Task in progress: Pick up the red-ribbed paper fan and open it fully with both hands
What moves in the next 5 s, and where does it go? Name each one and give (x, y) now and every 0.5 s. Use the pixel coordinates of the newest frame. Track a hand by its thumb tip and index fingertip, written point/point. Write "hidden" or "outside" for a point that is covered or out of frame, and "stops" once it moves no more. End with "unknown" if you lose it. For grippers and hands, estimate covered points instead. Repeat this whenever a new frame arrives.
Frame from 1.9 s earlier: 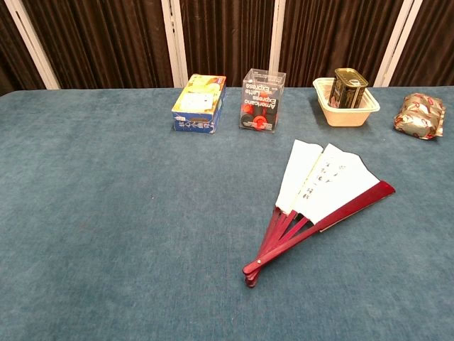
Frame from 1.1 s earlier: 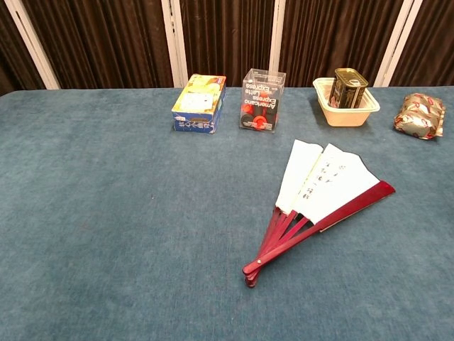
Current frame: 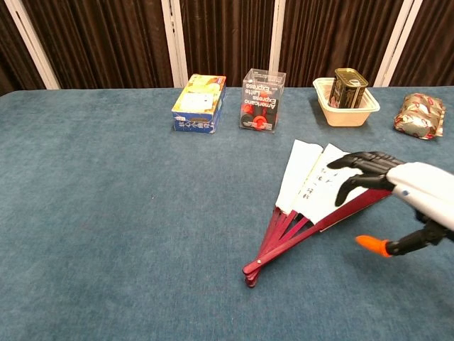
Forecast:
red-ribbed paper fan: (318, 197) (318, 197) (318, 197) (318, 198) (317, 199) (307, 166) (281, 116) (267, 96) (255, 87) (245, 80) (238, 73)
left robot hand: outside outside outside outside outside outside outside (7, 87)/(23, 4) (60, 98)/(78, 38) (134, 113)/(151, 75) (177, 125)/(191, 95)
right robot hand: (356, 239)/(337, 205) (327, 247)/(311, 217) (311, 249)/(300, 222) (300, 251)/(292, 227) (299, 234)/(294, 218) (289, 172)/(290, 164) (275, 73)/(280, 67) (253, 28)/(262, 22) (235, 18)/(245, 14) (228, 5)/(238, 4) (223, 0)/(233, 0)

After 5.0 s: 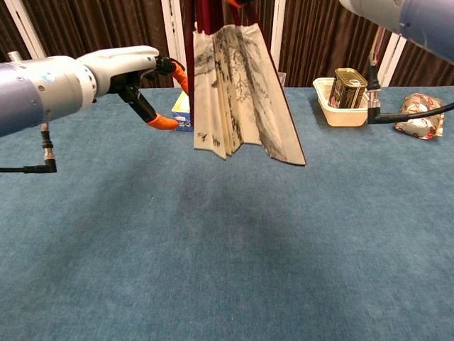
red-ribbed paper fan: (238, 73) (232, 70) (227, 71) (227, 72) (259, 72) (273, 73) (277, 80) (277, 88) (277, 100) (297, 150) (305, 184)
left robot hand: (177, 125)/(191, 95) (196, 134)/(197, 102) (185, 118)/(190, 89) (161, 98)/(162, 78) (119, 65)/(120, 47) (107, 50)/(108, 33) (115, 51)/(117, 35) (117, 66)/(118, 50) (109, 78)/(110, 64) (95, 94)/(111, 60) (77, 96)/(100, 51)
right robot hand: (223, 0)/(233, 0) (218, 0)/(228, 0) (224, 0)/(234, 0) (245, 0)/(257, 0) (287, 3)/(298, 0) (322, 17)/(330, 10) (339, 34)/(345, 26) (354, 60)/(345, 40) (359, 85)/(340, 57) (368, 128)/(329, 51) (396, 171)/(330, 89)

